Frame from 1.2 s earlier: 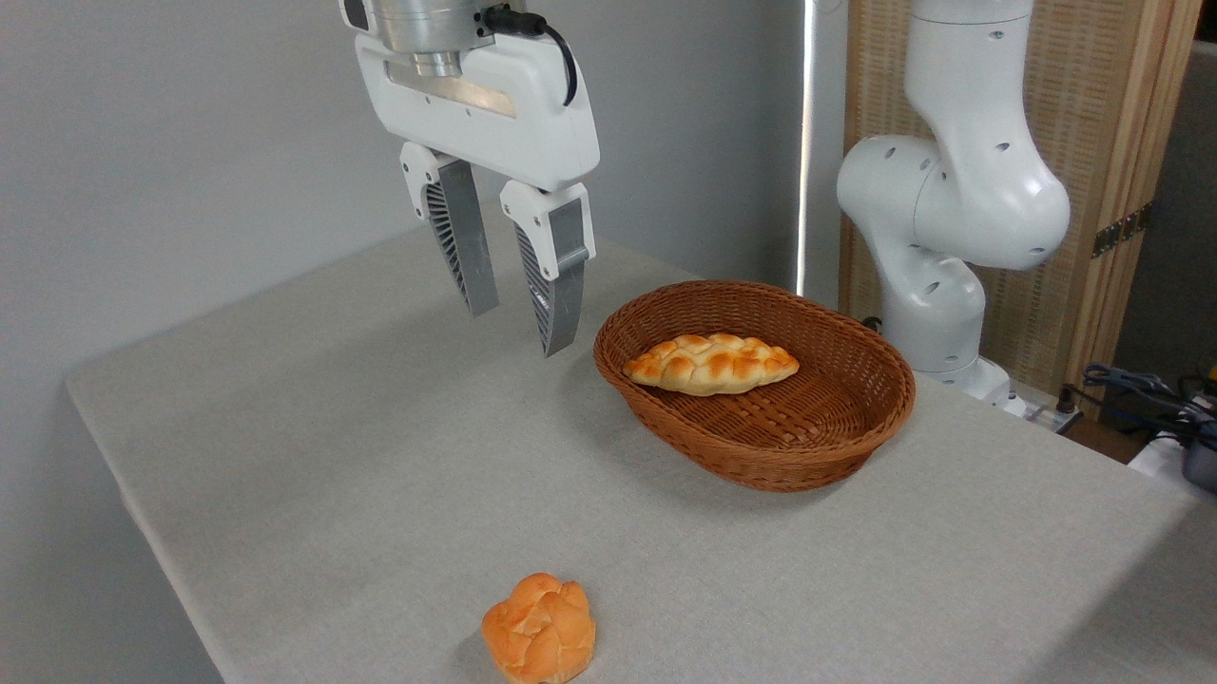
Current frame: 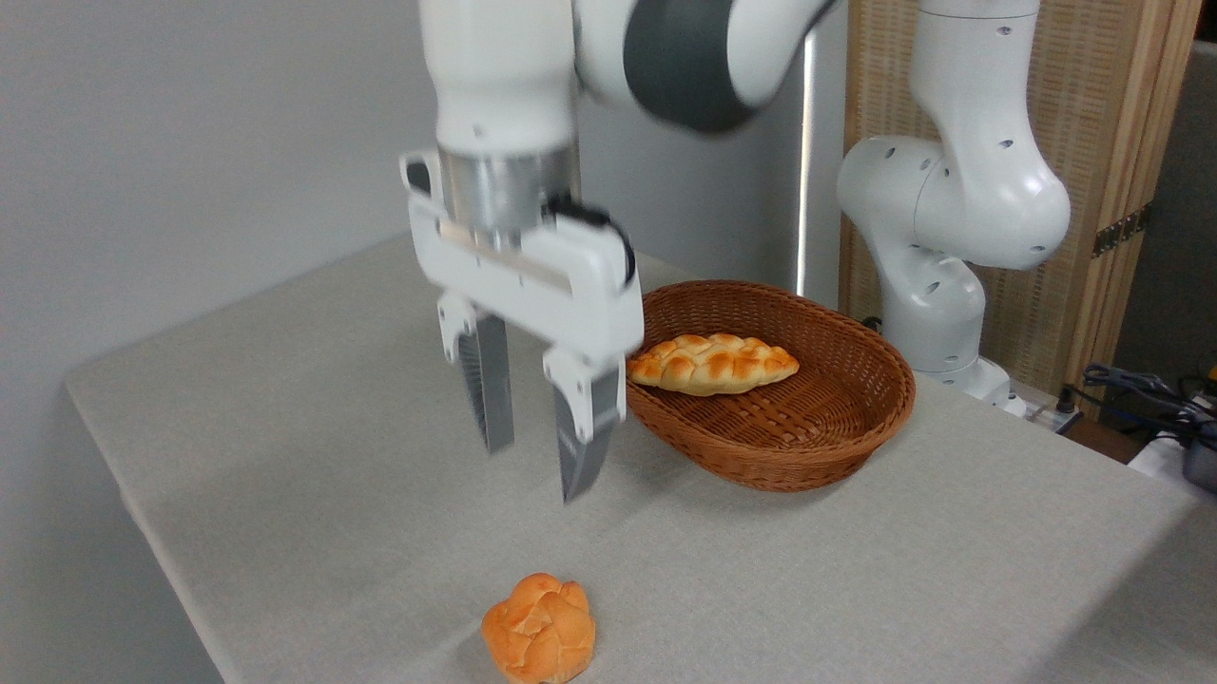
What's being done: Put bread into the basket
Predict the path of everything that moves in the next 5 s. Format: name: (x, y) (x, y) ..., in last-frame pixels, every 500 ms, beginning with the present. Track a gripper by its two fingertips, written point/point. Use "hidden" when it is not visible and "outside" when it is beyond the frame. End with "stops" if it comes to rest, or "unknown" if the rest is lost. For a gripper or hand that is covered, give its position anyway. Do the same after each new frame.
round orange knotted bread roll: (538, 629) (538, 633) (538, 637) (538, 639) (531, 640) (505, 588) (540, 453) (669, 340) (732, 372) (740, 378) (747, 384)
white gripper with gray fingers: (498, 448)/(574, 498) (495, 535)/(562, 587) (494, 592)/(553, 643) (500, 598)/(552, 645) (509, 609)/(542, 640) (488, 557)/(515, 583) (528, 424)/(547, 441) (660, 317)/(672, 328) (719, 348)/(732, 362) (709, 348)/(724, 368) (700, 348)/(715, 374)

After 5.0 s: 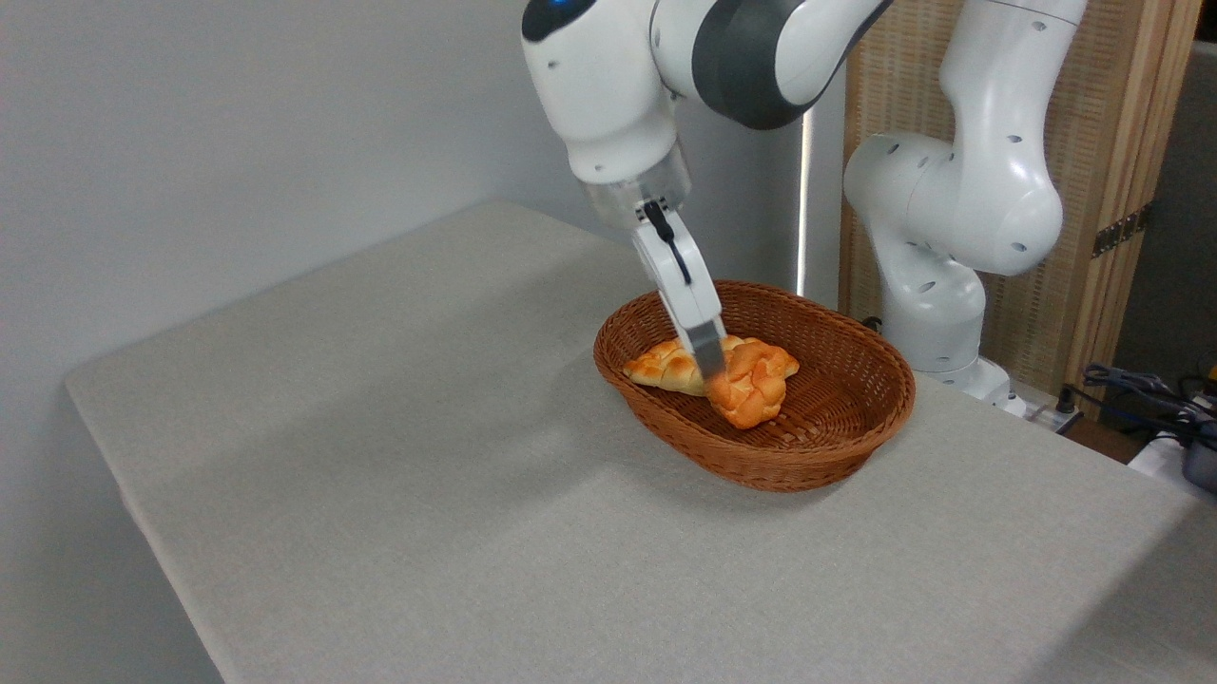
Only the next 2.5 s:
white gripper with gray fingers: (700, 348)/(715, 374) (527, 293)/(567, 346) (448, 301)/(508, 359) (463, 325)/(529, 375) (489, 338)/(559, 382) (489, 336)/(559, 380)

